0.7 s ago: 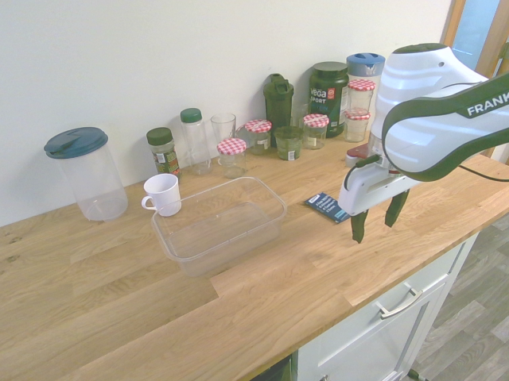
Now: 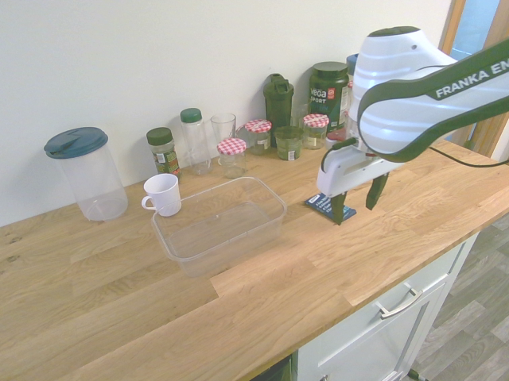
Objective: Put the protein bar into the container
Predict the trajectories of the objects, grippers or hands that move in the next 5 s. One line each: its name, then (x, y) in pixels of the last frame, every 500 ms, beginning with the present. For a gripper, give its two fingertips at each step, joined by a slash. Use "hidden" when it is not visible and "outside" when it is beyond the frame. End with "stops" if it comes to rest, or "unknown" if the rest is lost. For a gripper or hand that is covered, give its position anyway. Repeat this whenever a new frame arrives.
blue protein bar: (330, 207) (330, 207) (330, 207) (330, 207) (330, 207) (332, 207) (332, 203) (322, 181) (296, 180) (277, 189) (259, 198)
robot gripper: (338, 224)/(370, 209) (331, 220)/(361, 205) (324, 216)/(353, 202) (318, 213)/(345, 199) (319, 214)/(345, 200) (321, 213)/(340, 202) (324, 208)/(337, 198) (314, 186)/(328, 176) (288, 186)/(302, 174) (270, 195)/(283, 183) (252, 204)/(265, 193)

